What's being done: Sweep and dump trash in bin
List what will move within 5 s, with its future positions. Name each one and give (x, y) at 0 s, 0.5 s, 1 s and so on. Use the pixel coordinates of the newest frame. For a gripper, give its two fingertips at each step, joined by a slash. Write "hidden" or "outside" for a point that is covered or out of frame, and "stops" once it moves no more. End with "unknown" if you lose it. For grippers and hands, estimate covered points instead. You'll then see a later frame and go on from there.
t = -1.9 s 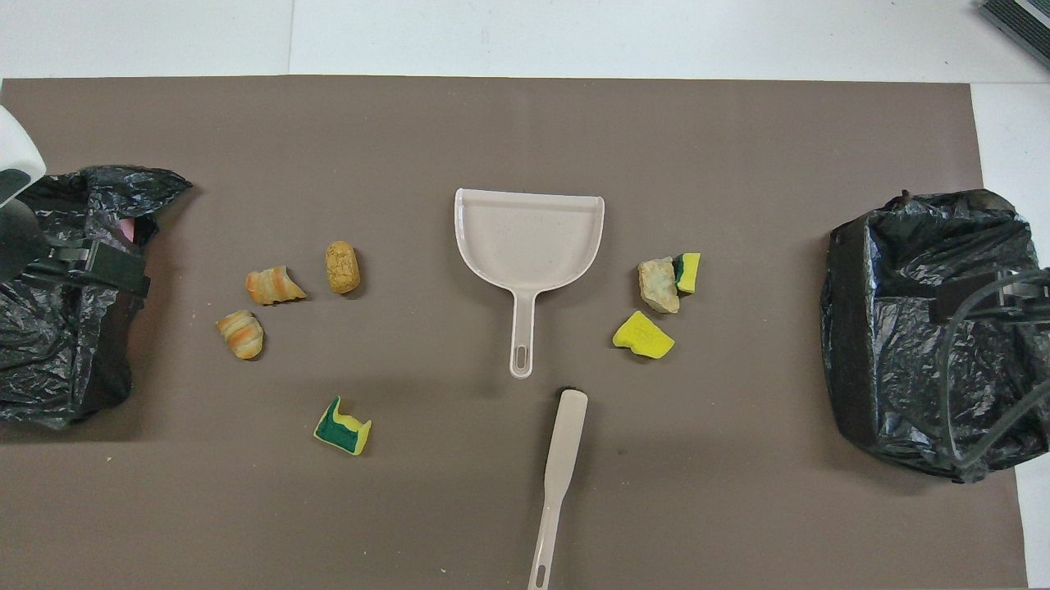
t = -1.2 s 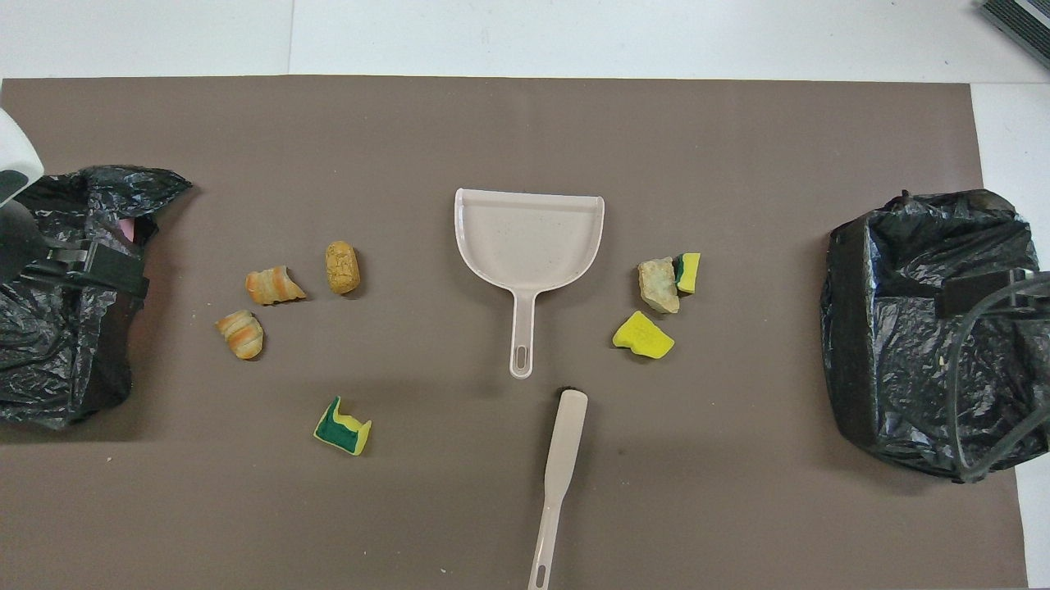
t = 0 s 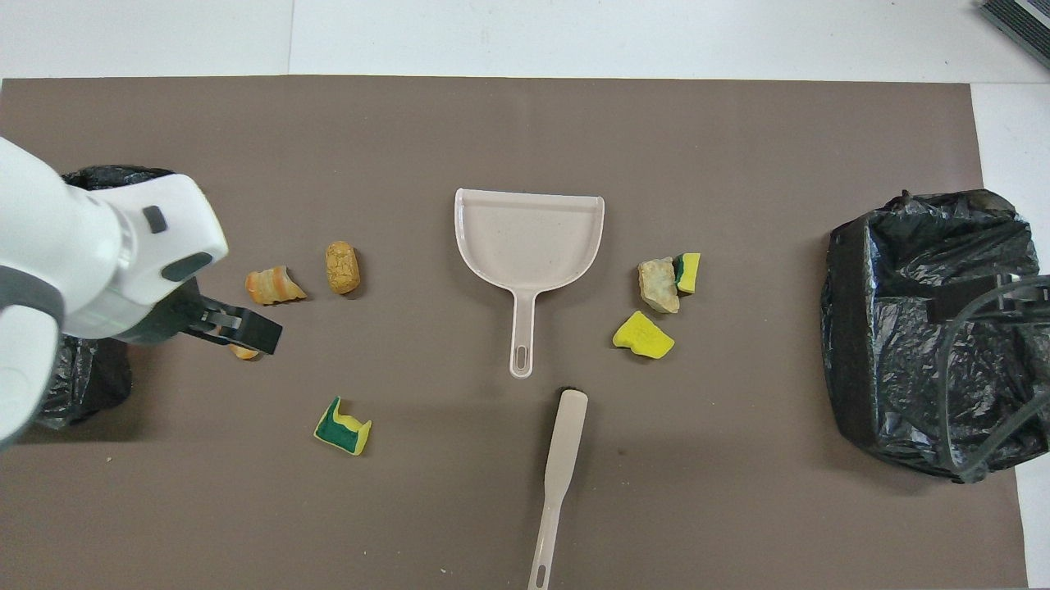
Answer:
beige hand brush: (558, 483) (558, 483) (558, 483) (558, 483) (558, 483) (537, 482) (460, 444) (360, 373) (270, 321) (202, 322) (182, 339)
robot's left gripper: (333, 368)/(252, 346) (468, 449)/(391, 423) (562, 515)/(495, 495) (580, 531)/(519, 514) (567, 524)/(533, 517) (537, 521)/(520, 519) (459, 482)/(441, 485) (372, 400)/(354, 406) (272, 342)/(253, 348) (209, 350)/(190, 357) (195, 373)/(176, 378)
robot's right gripper: (1034, 314)/(935, 311) (1032, 315)/(933, 312) (1031, 316)/(932, 313) (1029, 317)/(930, 314) (1028, 317)/(930, 314) (1023, 315)/(925, 313) (913, 278)/(825, 281) (748, 270)/(672, 263) (606, 305)/(540, 300) (557, 329)/(496, 329) (550, 329)/(513, 329)

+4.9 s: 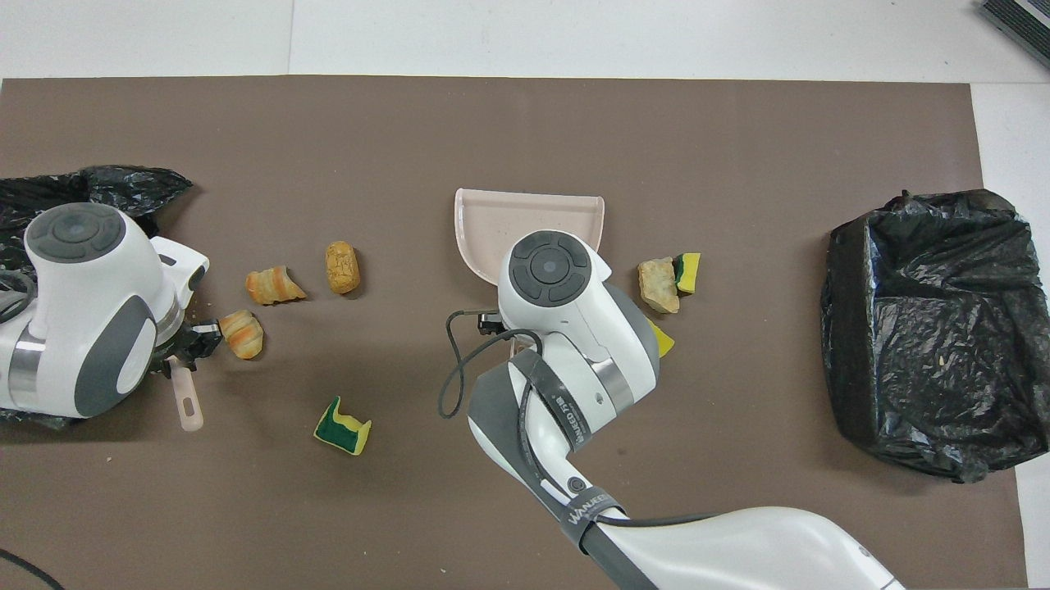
beige dustpan: (528, 259) (508, 251) (533, 235) (524, 311) (505, 356) (482, 355) stops
beige hand brush: (174, 338) (215, 344) (234, 336) (244, 328) (270, 327) (315, 336) (384, 356) (398, 394) (335, 458) (318, 492) (321, 487)
ridged croissant piece: (276, 285) (276, 285) (282, 285) (296, 287) (322, 296) (364, 312) (428, 343) (476, 370) stops
striped bread roll piece: (241, 334) (249, 334) (267, 336) (279, 336) (299, 342) (320, 352) hidden hidden (322, 356) stops
brown oval nugget: (341, 267) (341, 267) (341, 267) (341, 267) (351, 270) (379, 277) (451, 327) (507, 372) stops
robot's left gripper: (189, 369)/(170, 374) (229, 371)/(211, 375) (255, 360)/(238, 361) (255, 355)/(239, 353) (275, 357)/(260, 354) (350, 376)/(335, 371) (436, 416)/(421, 409) (402, 412)/(385, 412) (358, 466)/(339, 475) (340, 519)/(323, 530) (361, 464)/(346, 475)
robot's right gripper: (554, 329)/(509, 329) (547, 319)/(528, 325) (641, 306)/(628, 324) (625, 357)/(621, 379) (580, 366)/(575, 386) (574, 370)/(568, 390) (574, 370)/(568, 390) (574, 370)/(568, 390) (578, 357)/(576, 377) stops

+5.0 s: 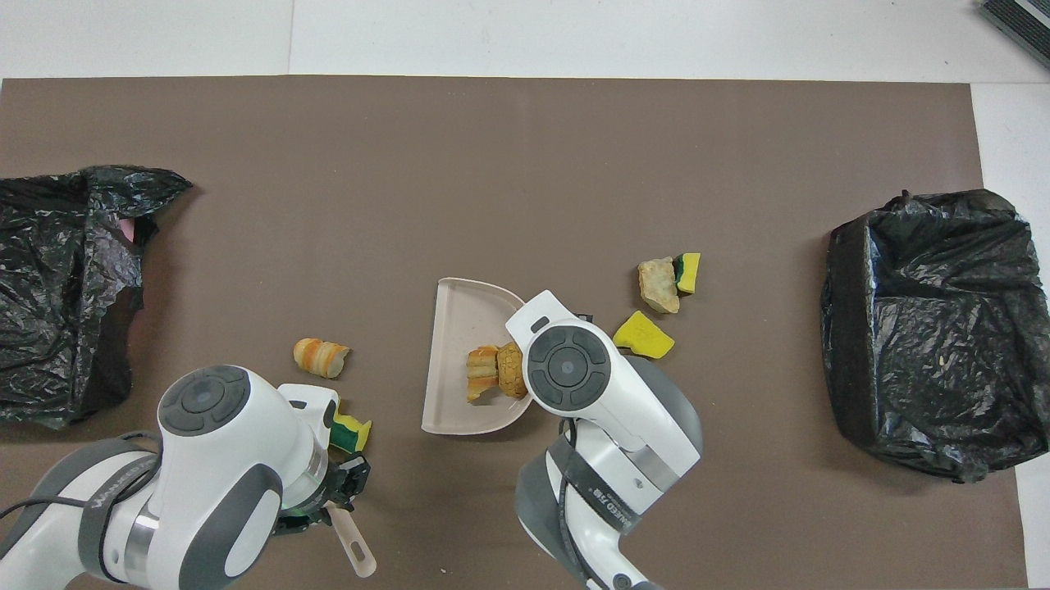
beige dustpan: (489, 357) (489, 357) (489, 357) (489, 357) (497, 354) (510, 347) (552, 321) (615, 287) (898, 294) (1013, 318) (1023, 340)
beige hand brush: (320, 490) (342, 407) (351, 394) (445, 411) (423, 394) (403, 383) (395, 402) (425, 426) (458, 464) (472, 474) (472, 474)
ridged croissant piece: (481, 374) (481, 374) (481, 374) (486, 370) (492, 364) (503, 355) (542, 331) (600, 300) (882, 314) (1002, 335) (931, 354)
striped bread roll piece: (322, 356) (355, 321) (367, 313) (463, 303) (474, 300) (490, 293) (534, 264) (597, 226) (883, 234) (996, 256) (931, 288)
brown oval nugget: (512, 370) (512, 370) (512, 370) (514, 370) (521, 365) (534, 357) (577, 337) (638, 310) (928, 327) (1042, 350) (964, 373)
green and yellow sponge piece: (343, 428) (370, 372) (379, 364) (480, 359) (475, 355) (477, 348) (514, 323) (569, 288) (857, 295) (971, 320) (906, 335)
robot's left gripper: (360, 466)/(345, 477) (363, 422)/(347, 427) (420, 426)/(403, 428) (471, 438)/(454, 437) (440, 412)/(422, 414) (416, 411)/(399, 414) (407, 429)/(390, 433) (466, 476)/(449, 479) (483, 504)/(466, 507) (479, 450)/(428, 461) (381, 356)/(321, 371)
robot's right gripper: (581, 354)/(579, 375) (581, 354)/(579, 375) (581, 354)/(579, 375) (581, 354)/(580, 374) (581, 354)/(580, 374) (596, 347)/(593, 367) (650, 331)/(645, 353) (796, 293)/(788, 317) (1041, 315)/(1033, 339) outside outside

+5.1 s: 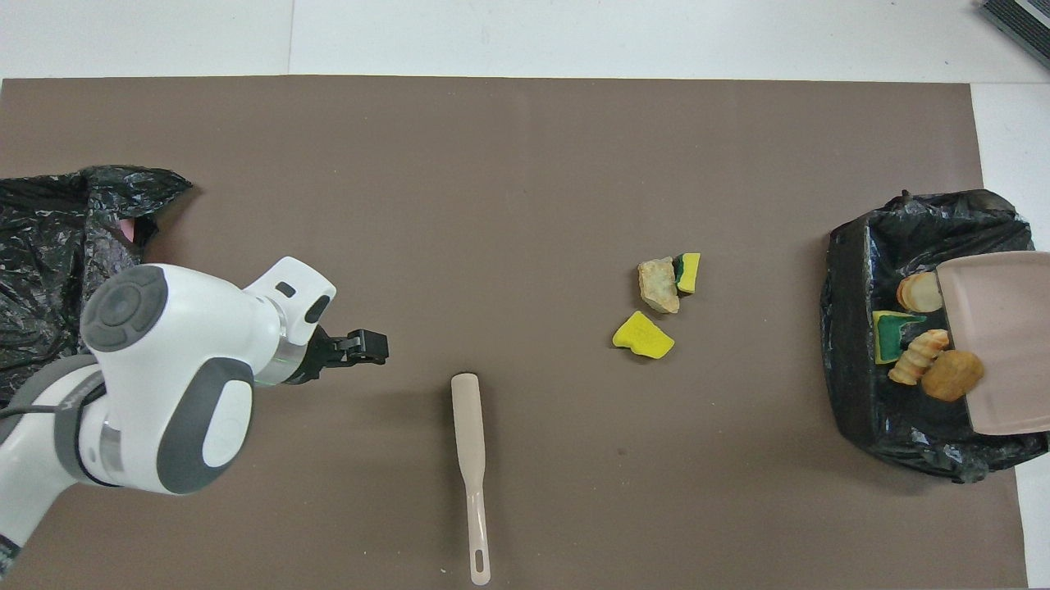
beige dustpan: (1024, 343) (1037, 347) (1040, 346) (854, 285) (704, 244) (593, 237) (484, 236) stops
striped bread roll piece: (920, 292) (889, 259) stops
brown oval nugget: (952, 375) (951, 411) (949, 411) hidden (948, 411) stops
robot's left gripper: (368, 351)/(307, 364) (261, 308)/(187, 314) (187, 305)/(100, 306) (152, 304)/(65, 309) (154, 302)/(67, 307) (155, 292)/(67, 296) (158, 294)/(70, 296) (198, 278)/(114, 275) (374, 259)/(303, 254) (467, 257)/(403, 258) (498, 279)/(439, 282)
robot's right gripper: outside outside outside (872, 366)/(844, 379) (640, 326)/(616, 327) (503, 308)/(481, 307) (488, 305)/(464, 305) (523, 299)/(457, 297) (557, 414)/(481, 418) (530, 516)/(463, 524) (511, 524)/(449, 532)

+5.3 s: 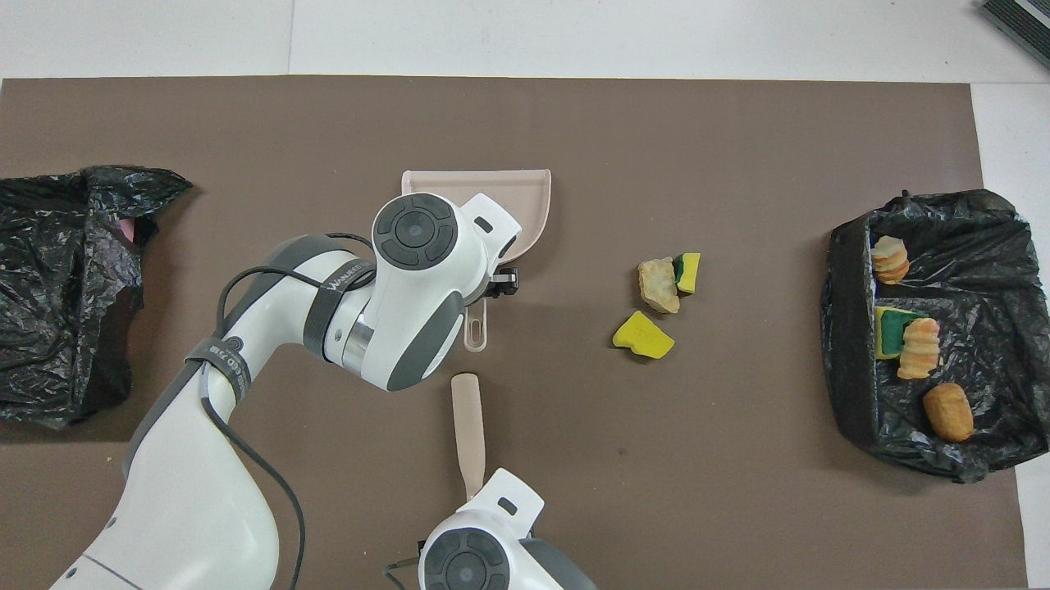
beige dustpan: (476, 238) (473, 238) (456, 217) (416, 199) (363, 215) (317, 215) (260, 231) (269, 262) (329, 299) (425, 326) (450, 340)
beige hand brush: (472, 474) (472, 474) (478, 461) (482, 451) (477, 448) (484, 451) (481, 451) (482, 449) (591, 407) (732, 327) (720, 324)
small yellow and green sponge piece: (686, 272) (686, 272) (686, 272) (686, 272) (686, 272) (686, 272) (686, 272) (686, 272) (686, 272) (686, 272) (665, 280)
robot's left gripper: (492, 290)/(453, 293) (482, 291)/(462, 292) (429, 273)/(408, 270) (346, 273)/(326, 264) (292, 280)/(275, 267) (202, 277)/(189, 261) (167, 282)/(161, 263) (183, 286)/(183, 265) (255, 313)/(256, 293) (357, 344)/(355, 324) (371, 367)/(367, 346)
robot's right gripper: (504, 530)/(457, 538) (491, 519)/(482, 520) (493, 511)/(486, 512) (492, 497)/(485, 498) (492, 495)/(466, 497) (499, 493)/(456, 498) (483, 496)/(465, 498) (500, 501)/(481, 503) (625, 452)/(605, 450) (767, 355)/(747, 358) (724, 368)/(707, 375)

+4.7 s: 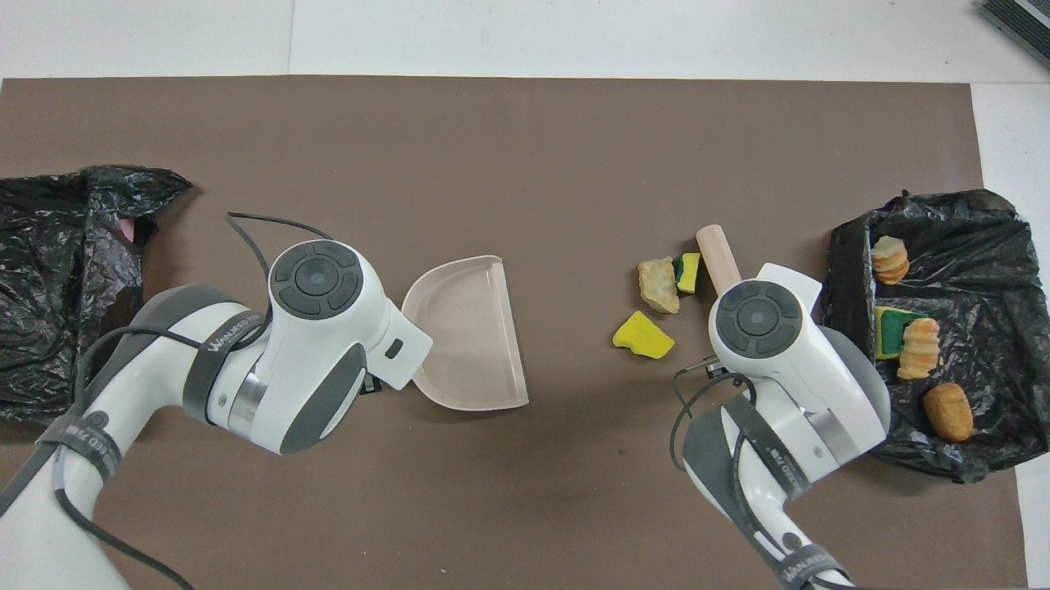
beige dustpan: (451, 336) (450, 343) (450, 346) (448, 346) (440, 349) (454, 372) (456, 379) (458, 385) (403, 331) (336, 276) (208, 255)
beige hand brush: (745, 316) (695, 331) (627, 350) (536, 360) (632, 386) (654, 442) (596, 434) (538, 426) (557, 461) (555, 483) (540, 488)
pale bread chunk: (658, 285) (623, 303) (567, 330) (483, 349) (453, 348) (464, 367) (461, 375) (458, 383) (401, 339) (335, 290) (208, 267)
small yellow and green sponge piece: (686, 272) (645, 289) (581, 304) (488, 309) (461, 300) (476, 320) (469, 327) (463, 334) (405, 288) (339, 238) (222, 212)
yellow sponge piece: (643, 336) (636, 348) (597, 371) hidden (573, 388) (572, 388) (532, 379) (492, 369) (443, 325) (381, 278) (257, 260)
robot's left gripper: (372, 360)/(369, 340) (370, 368)/(367, 348) (369, 370)/(366, 350) (366, 370)/(363, 350) (361, 370)/(358, 350) (374, 385)/(373, 364) (379, 400)/(377, 379) (368, 392)/(365, 372) (327, 363)/(323, 344) (246, 306)/(243, 286) (93, 268)/(93, 245)
robot's right gripper: (763, 355)/(745, 360) (679, 385)/(663, 392) (583, 407)/(566, 412) (516, 395)/(498, 397) (646, 445)/(626, 446) (671, 492)/(652, 494) (559, 480)/(542, 482) (548, 471)/(529, 473) (601, 509)/(580, 510) (567, 540)/(548, 540) (551, 546)/(533, 547)

